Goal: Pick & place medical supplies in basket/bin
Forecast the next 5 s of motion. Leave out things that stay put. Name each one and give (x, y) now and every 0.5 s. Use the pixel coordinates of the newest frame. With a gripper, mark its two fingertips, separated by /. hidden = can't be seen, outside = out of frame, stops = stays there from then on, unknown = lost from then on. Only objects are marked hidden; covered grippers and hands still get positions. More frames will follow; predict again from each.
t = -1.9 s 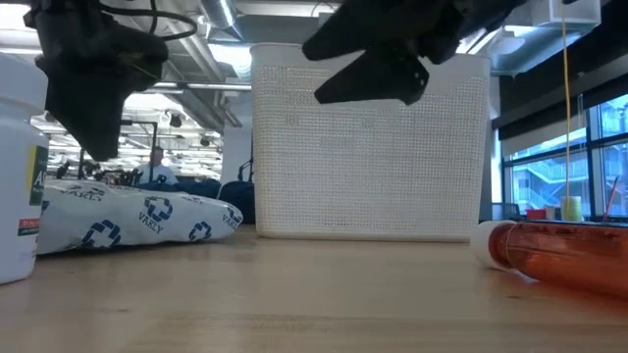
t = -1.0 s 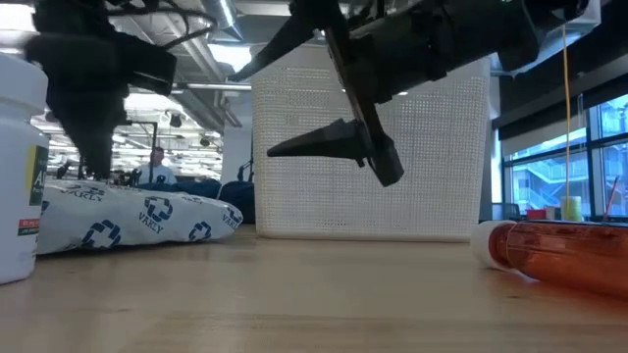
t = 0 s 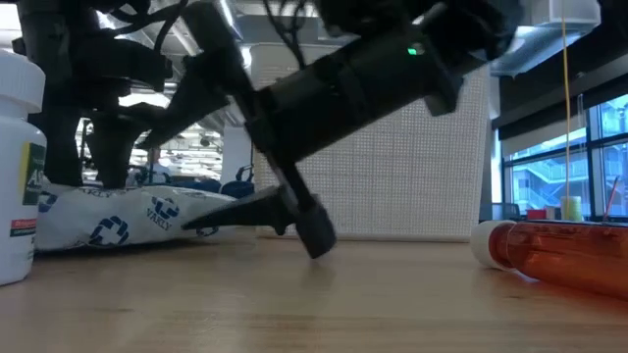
white Vakly plastic package with blue logos: (126, 216) (115, 219) (107, 217) (101, 211) (96, 185) (125, 142) (204, 95) (284, 48) (347, 66) (355, 116) hidden
robot's left gripper: (110, 209)/(71, 215) (82, 214)/(52, 214) (104, 219)/(78, 218) (109, 218)/(83, 217) (134, 149)/(114, 144) (182, 13)/outside outside outside outside outside outside
robot's right gripper: (141, 142)/(182, 214) (120, 179)/(178, 245) (118, 176)/(175, 238) (126, 187)/(152, 215) (119, 154)/(143, 181) (105, 77)/(128, 106) outside outside/(274, 5) (362, 53)/(362, 59) (381, 102)/(375, 108) (396, 154)/(386, 158)

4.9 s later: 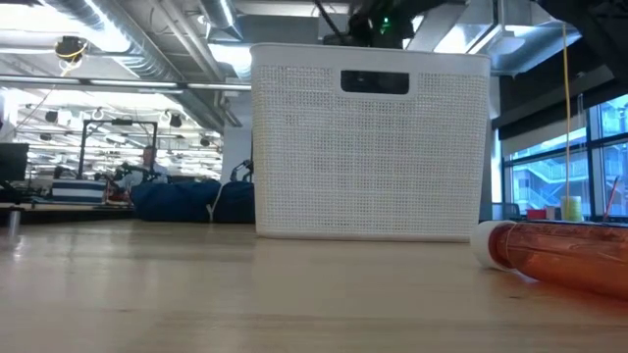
robot's right gripper: (394, 145)/(385, 150) (402, 168)/(387, 172) (385, 167)/(366, 172) (382, 169)/(355, 173) (382, 168)/(351, 167) (317, 64)/(319, 77) outside/(339, 10) outside outside outside outside

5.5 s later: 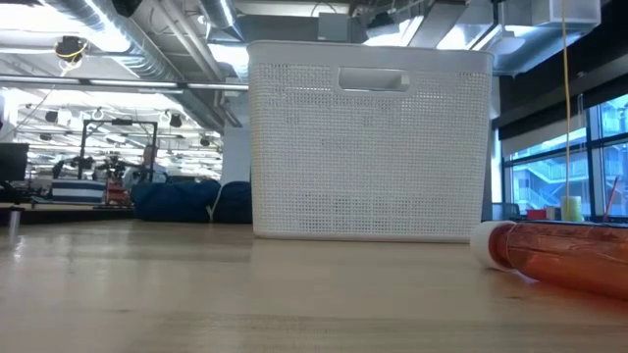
robot's left gripper: outside (193, 2)/outside outside outside (32, 75)/outside (25, 106)/outside (66, 107)/outside (52, 108)/outside (34, 105)/outside (10, 97)/outside outside
robot's right gripper: outside outside outside outside outside outside outside outside outside outside outside/(423, 0)

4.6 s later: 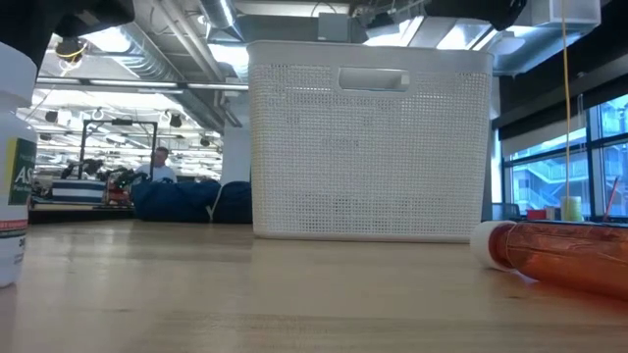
white aspirin bottle with green label: (9, 166) hidden (332, 8) hidden hidden hidden hidden hidden hidden hidden hidden
robot's left gripper: (9, 96)/outside outside outside (297, 101)/(303, 93) (307, 143)/(311, 142) (304, 170)/(308, 171) (305, 171)/(307, 173) (305, 171)/(309, 173) (312, 110)/(320, 109) outside outside
robot's right gripper: outside outside/(423, 0) outside/(403, 27) (376, 3)/(392, 47) (376, 2)/(392, 47) (376, 2)/(392, 48) outside/(392, 47) outside/(391, 46) outside/(403, 9) outside/(457, 35) (467, 76)/(512, 160)

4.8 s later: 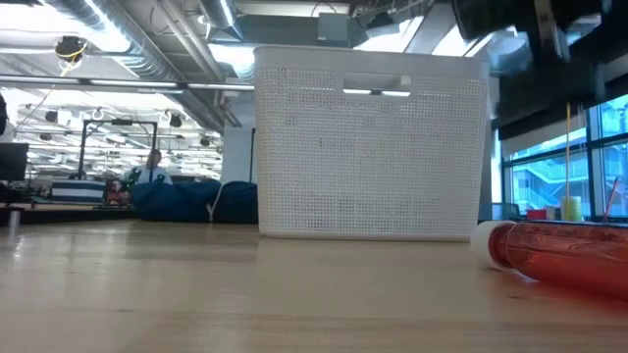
red syrup bottle with white cap: (564, 256) (564, 256) (564, 256) (564, 256) (564, 256) (564, 256) (569, 259) (568, 262) (553, 259) (544, 258) (544, 258)
robot's right gripper: outside/(494, 99) (461, 115)/(507, 193) (429, 71)/(479, 170) (452, 131)/(512, 200) (459, 189)/(520, 241) (468, 228)/(532, 268) (488, 244)/(535, 269) (515, 257)/(540, 270) (441, 164)/(444, 179) (457, 10)/(433, 62) (554, 21)/(476, 98)

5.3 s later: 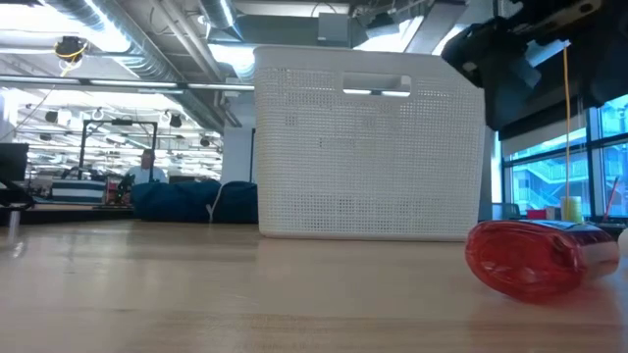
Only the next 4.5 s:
red syrup bottle with white cap: (544, 258) (521, 229) (498, 200) (476, 172) hidden hidden hidden hidden hidden hidden
robot's right gripper: (568, 85)/(484, 113) (614, 212)/(518, 208) outside/(541, 249) (557, 184)/(518, 191) outside outside outside outside outside outside

